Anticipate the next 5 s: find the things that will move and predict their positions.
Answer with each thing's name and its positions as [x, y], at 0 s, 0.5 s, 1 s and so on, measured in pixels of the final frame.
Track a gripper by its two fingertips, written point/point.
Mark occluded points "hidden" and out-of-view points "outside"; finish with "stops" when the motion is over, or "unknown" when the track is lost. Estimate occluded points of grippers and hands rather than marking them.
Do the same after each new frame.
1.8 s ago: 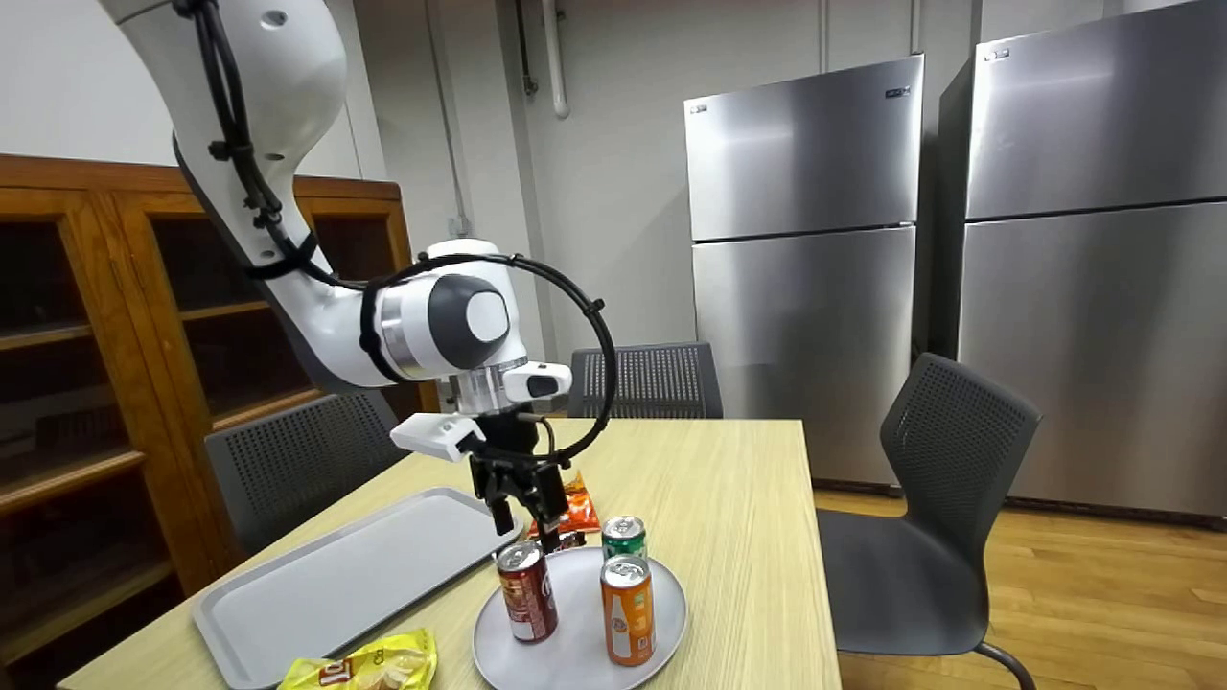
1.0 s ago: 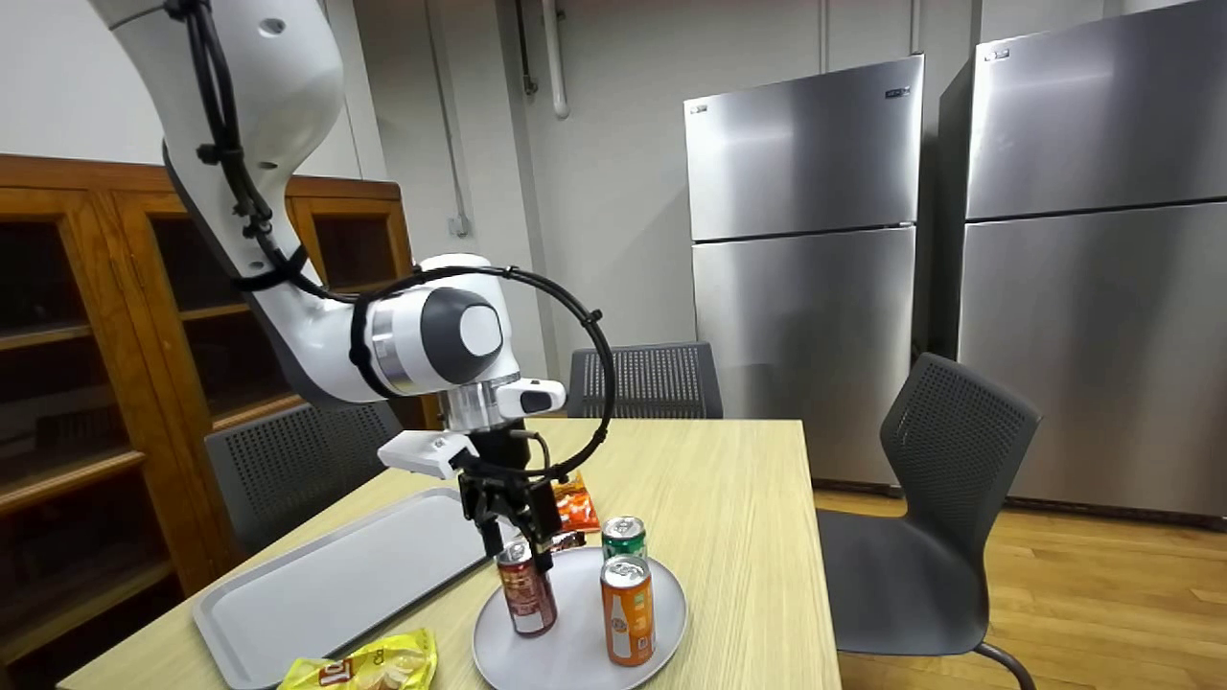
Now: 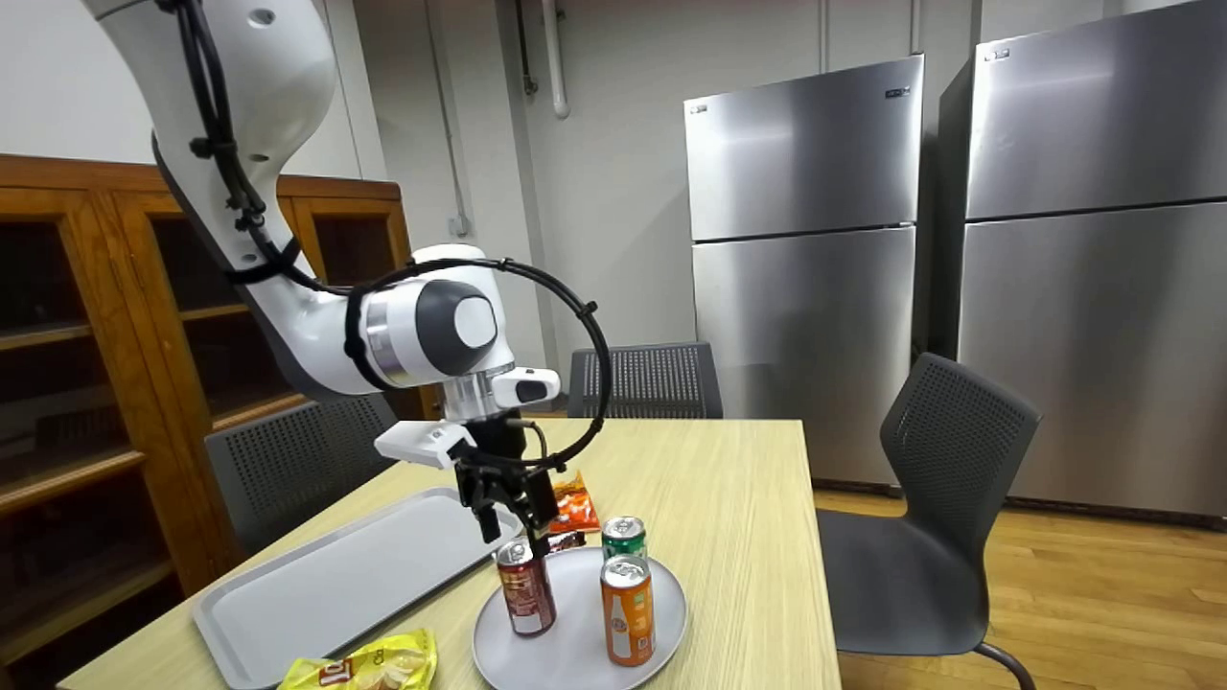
dark red soda can: [527, 588] [527, 588] [527, 588] [527, 588] [527, 588] [526, 587] [518, 569] [481, 532] [419, 512] [354, 508] [311, 518]
gripper: [543, 553]/[494, 541] [539, 548]/[490, 537] [546, 554]/[497, 544] [547, 566]/[497, 556] [547, 571]/[498, 561] [544, 574]/[508, 567] [539, 563]/[506, 557] [506, 516]/[473, 513] [439, 496]/[404, 497] [374, 491]/[335, 495] [329, 498]/[288, 504]

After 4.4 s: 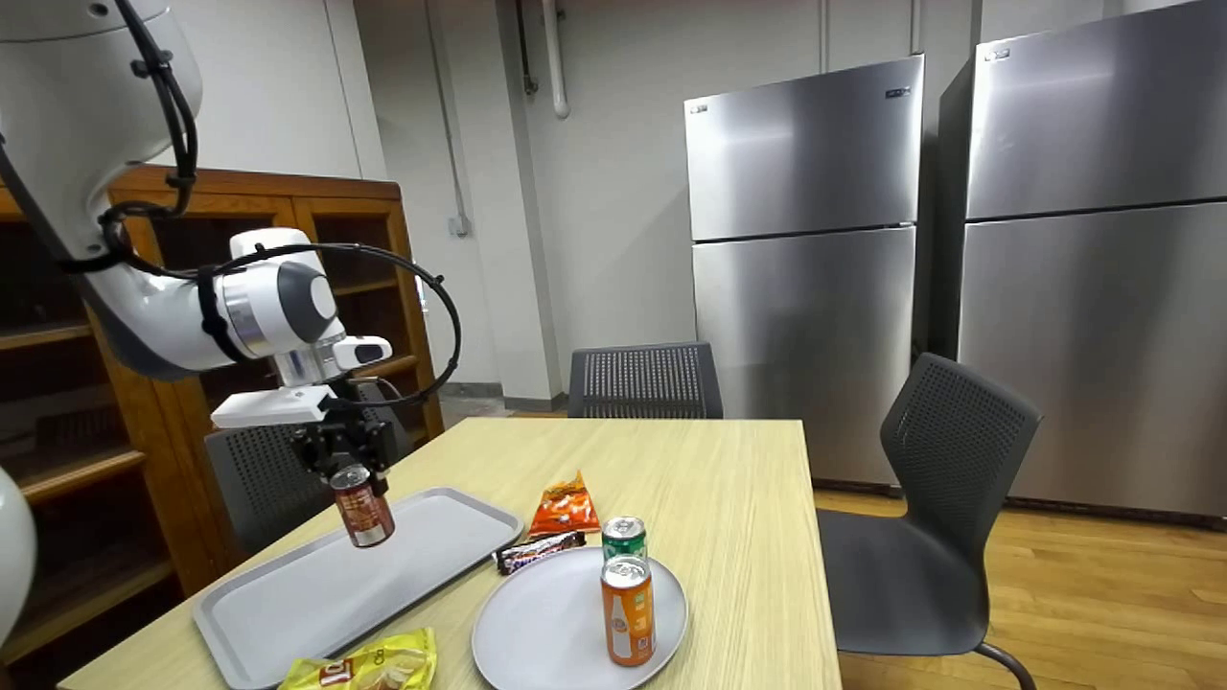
dark red soda can: [362, 506] [319, 516] [280, 527] [266, 543] [269, 548] stops
gripper: [385, 491]/[347, 495] [337, 494]/[296, 501] [305, 508]/[263, 516] [291, 525]/[249, 533] [293, 529]/[250, 538] [306, 511]/[244, 524] [333, 477]/[275, 489] [374, 457]/[318, 467] [416, 451]/[362, 458] [475, 454]/[422, 456] [540, 457]/[488, 455]

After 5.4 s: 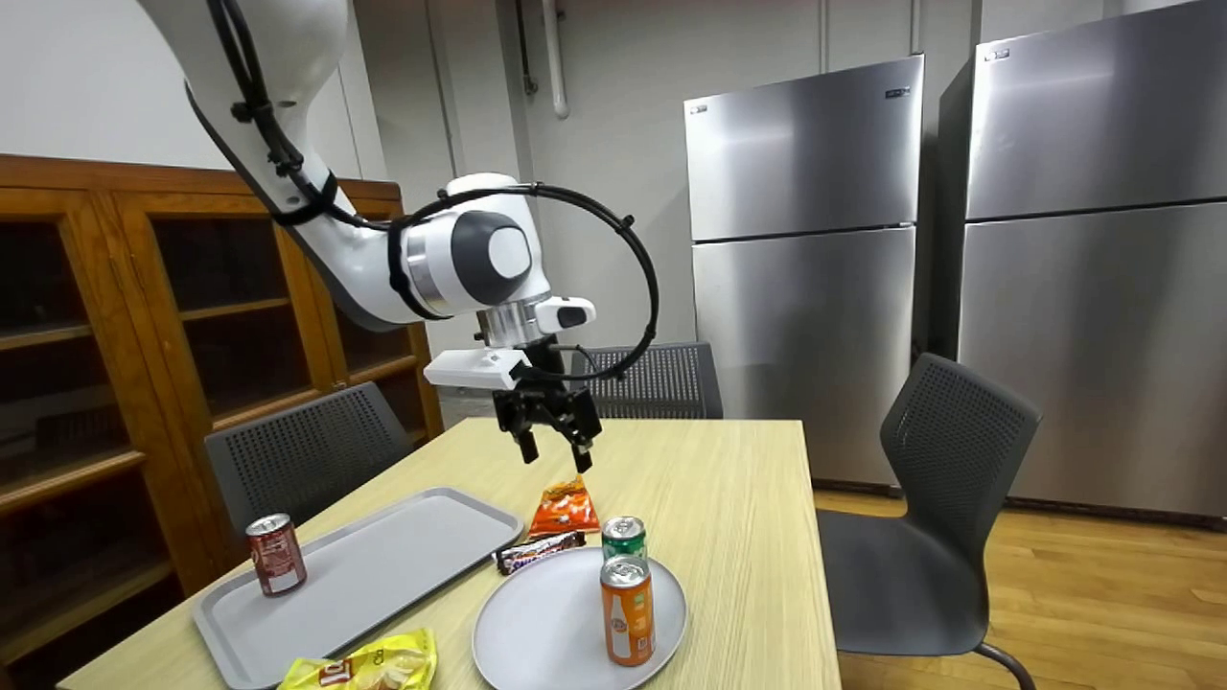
green Sprite can: [625, 560] [625, 560] [625, 560] [625, 560] [625, 560] [625, 560] [621, 558] [602, 530] [546, 496] [475, 483] [433, 488]
gripper: [585, 467]/[533, 461] [627, 494]/[575, 482] [634, 520]/[584, 503] [643, 532]/[595, 513] [649, 543]/[601, 524] [651, 551]/[604, 533] [642, 554]/[611, 541] [621, 521]/[590, 511] [566, 483]/[536, 477] [491, 470]/[462, 467] [430, 465]/[400, 464]

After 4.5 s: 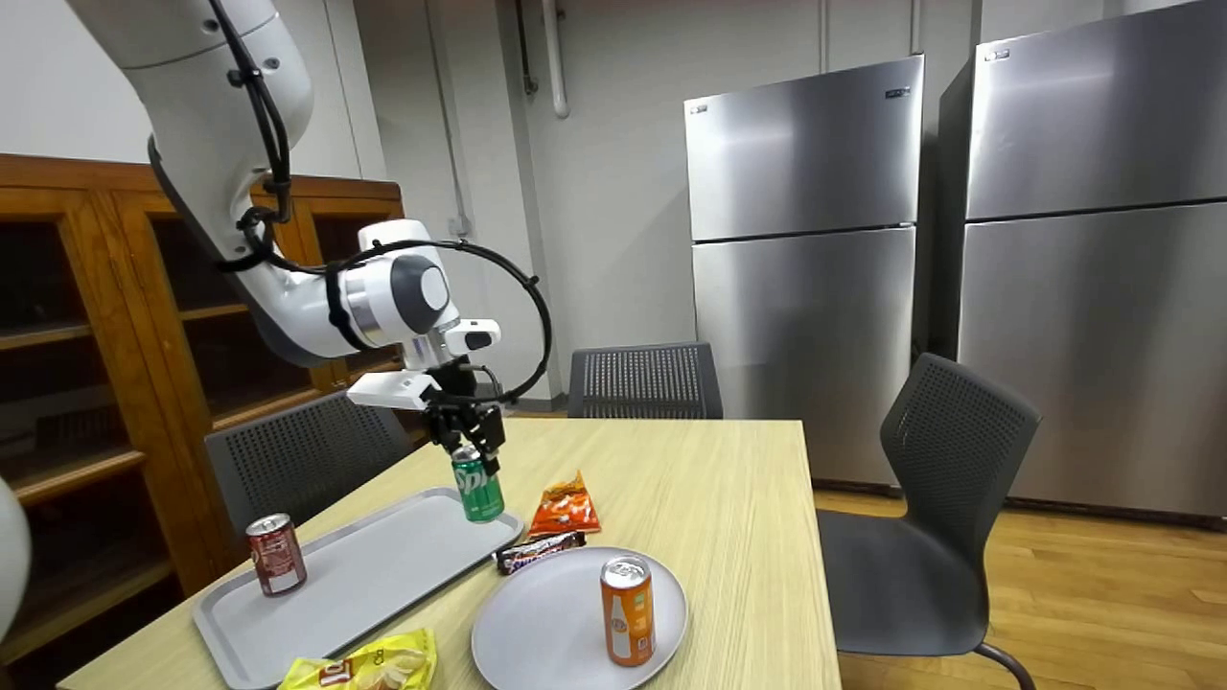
green Sprite can: [477, 483] [436, 488] [394, 493] [360, 499] [357, 509] [357, 514] stops
gripper: [496, 470]/[467, 467] [434, 465]/[404, 464] [393, 472]/[362, 472] [377, 483]/[346, 484] [375, 494]/[344, 495] [374, 497]/[343, 498] [384, 473]/[339, 475] [412, 447]/[368, 448] [447, 439]/[404, 439] [488, 442]/[443, 440] [531, 448]/[485, 443]

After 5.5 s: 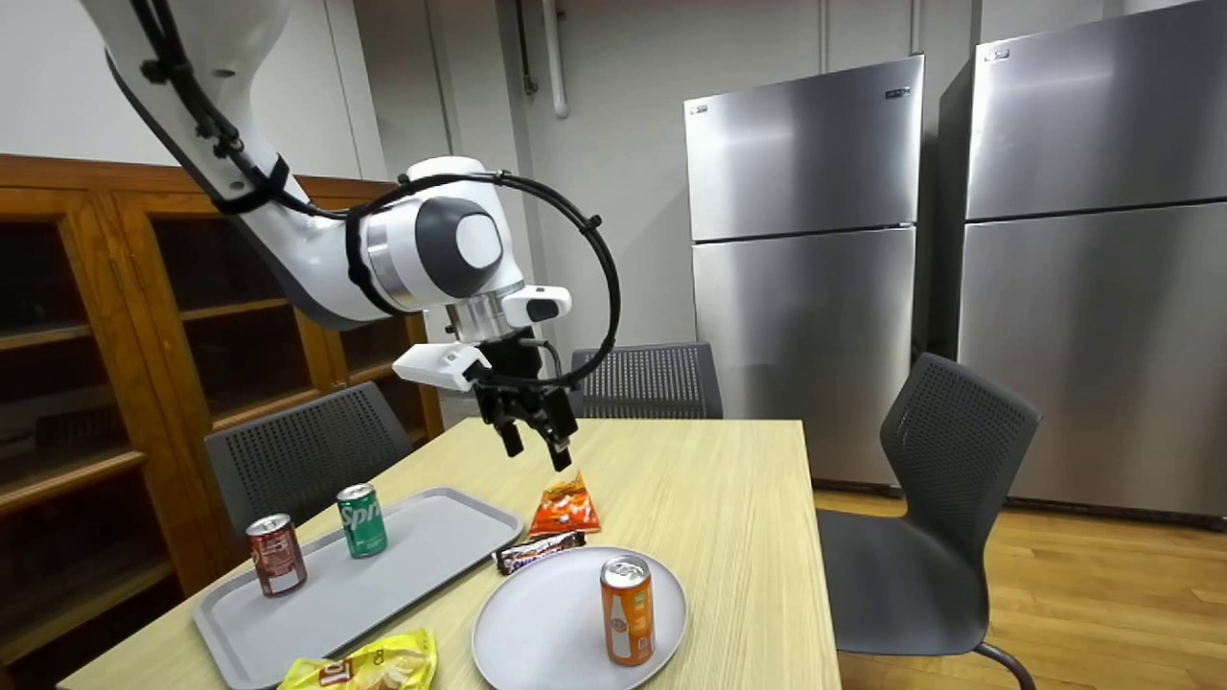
orange soda can: [629, 611] [629, 611] [629, 611] [629, 611] [629, 611] [627, 609] [624, 605] [604, 578] [555, 546] [493, 525] [431, 503]
gripper: [564, 465]/[517, 454] [597, 500]/[550, 482] [618, 545]/[571, 520] [627, 587]/[582, 558] [638, 597]/[594, 568] [650, 598]/[608, 570] [648, 600]/[619, 581] [630, 580]/[601, 564] [583, 524]/[555, 515] [512, 496]/[483, 490] [449, 481]/[419, 479]

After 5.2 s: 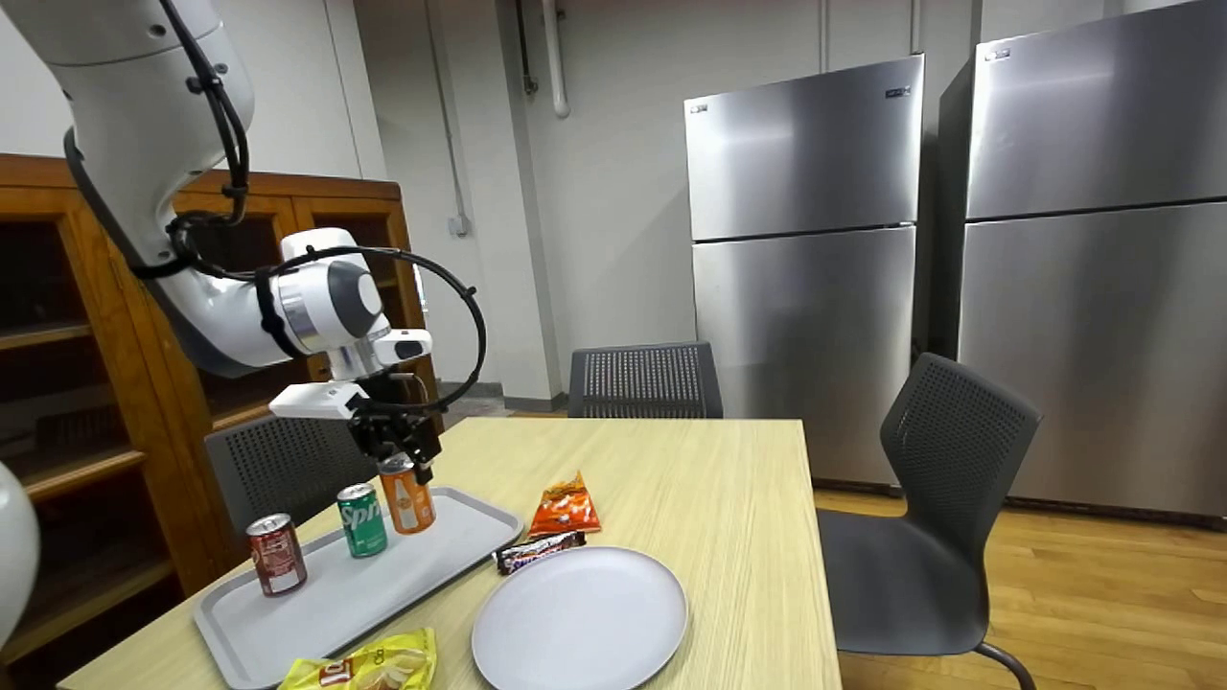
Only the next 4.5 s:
orange soda can: [406, 495] [383, 512] [362, 529] [356, 543] [355, 554] stops
gripper: [430, 481]/[399, 479] [399, 495]/[368, 495] [385, 513]/[353, 515] [380, 527]/[347, 529] [379, 535]/[347, 538] [383, 530]/[342, 533] [390, 476]/[344, 479] [418, 441]/[373, 442] [440, 430]/[396, 429] [463, 424]/[415, 423]

